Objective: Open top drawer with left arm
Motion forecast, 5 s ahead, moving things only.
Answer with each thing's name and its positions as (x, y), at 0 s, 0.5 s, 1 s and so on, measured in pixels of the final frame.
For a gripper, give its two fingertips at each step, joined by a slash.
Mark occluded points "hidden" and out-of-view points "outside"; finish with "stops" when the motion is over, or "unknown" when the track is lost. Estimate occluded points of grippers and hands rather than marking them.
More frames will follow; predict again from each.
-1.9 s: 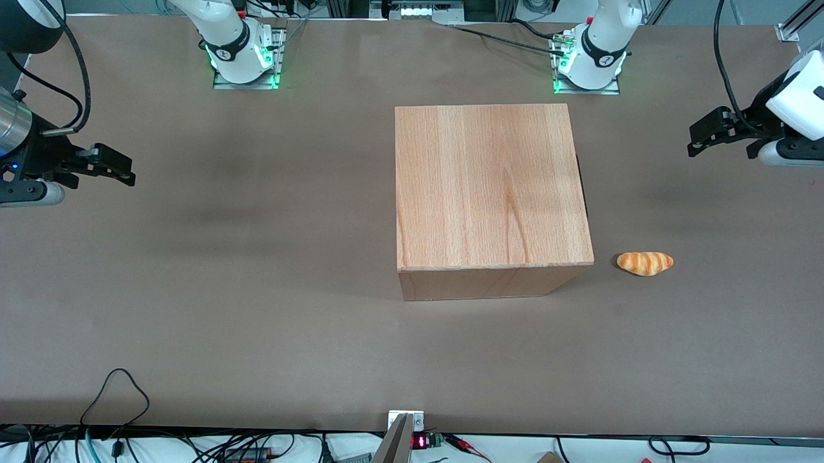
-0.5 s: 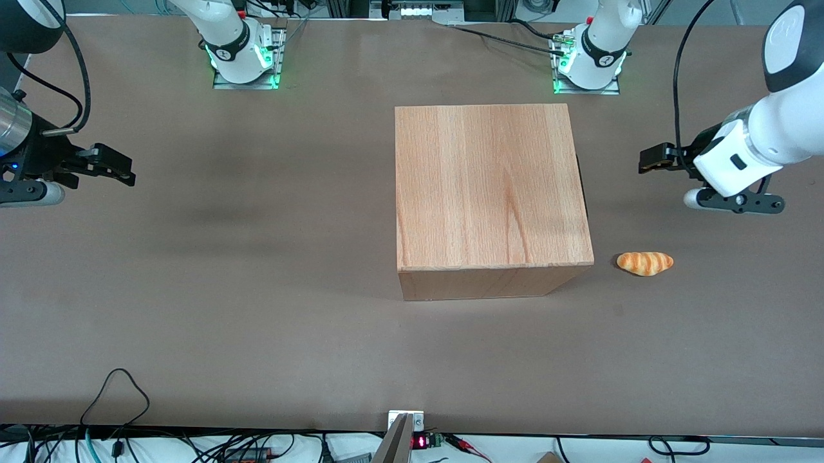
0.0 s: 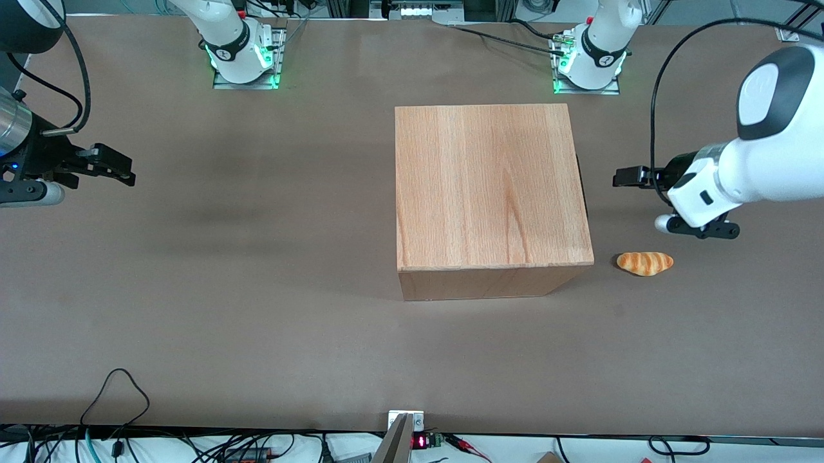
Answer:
gripper: (615, 182)/(656, 186) (608, 192)/(647, 196) (601, 198)/(638, 201) (588, 198)/(624, 202) (586, 200)/(621, 203) (587, 202)/(622, 204) (587, 203)/(620, 205) (583, 201)/(616, 202) stops

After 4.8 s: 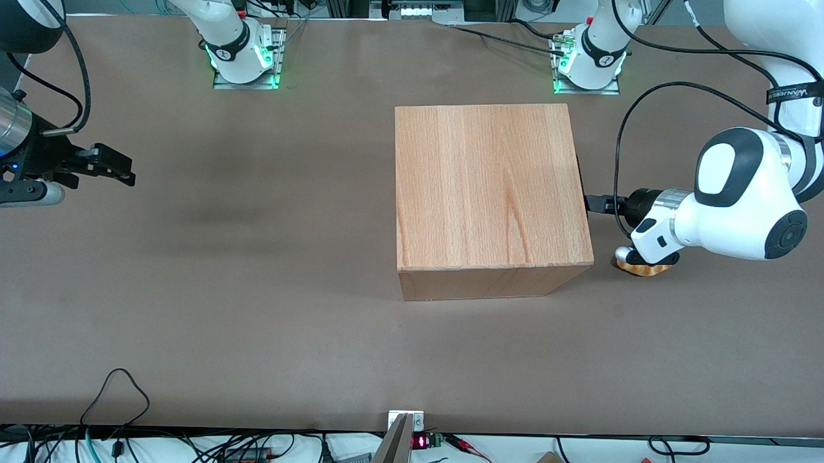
wooden top drawer with black handle: (512, 197) (512, 197) (514, 197) (518, 196) (529, 195) (549, 195) (570, 196) (582, 201) (588, 205) (594, 208) (599, 208)
gripper: (578, 199)/(610, 201) (576, 200)/(608, 202) (575, 202)/(607, 203) (577, 203)/(608, 204) (593, 209)/(625, 209) (614, 211)/(647, 210) (633, 212)/(665, 208) (644, 219)/(676, 215) (650, 230)/(681, 226) (657, 230)/(688, 225) (662, 231)/(692, 226)

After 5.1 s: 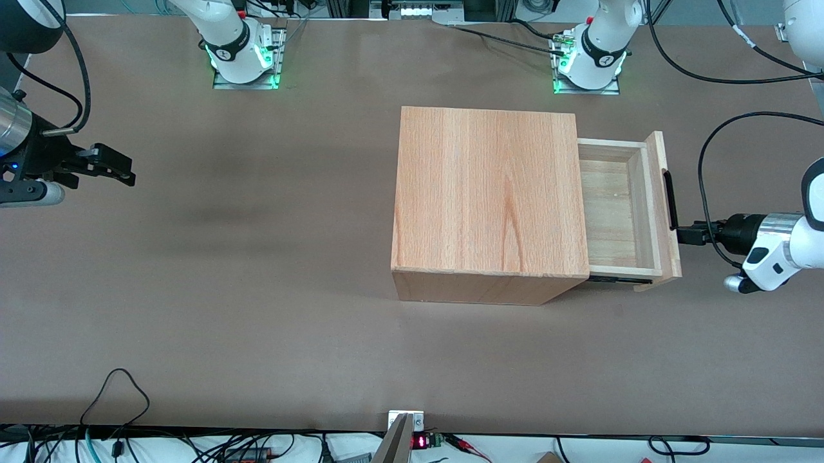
wooden top drawer with black handle: (600, 208) (609, 210) (618, 210) (624, 210) (628, 211) (626, 211) (621, 213) stops
gripper: (663, 231)/(693, 226) (670, 232)/(700, 226) (680, 234)/(709, 227) (689, 235)/(717, 229) (689, 236)/(717, 230) (687, 236)/(716, 230) (684, 242)/(711, 236) (684, 241)/(711, 235) (687, 241)/(714, 234) (695, 241)/(723, 235) (701, 235)/(730, 229)

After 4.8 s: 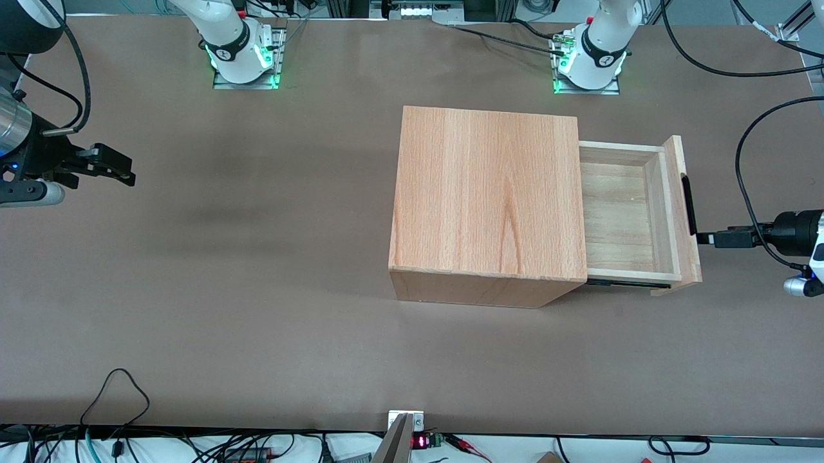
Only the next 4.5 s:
gripper: (699, 238)/(727, 232) (713, 232)/(743, 227) (719, 219)/(754, 218) (696, 209)/(739, 210) (688, 188)/(736, 191) (699, 168)/(752, 166) (692, 165)/(744, 162) (703, 154)/(754, 153) stops

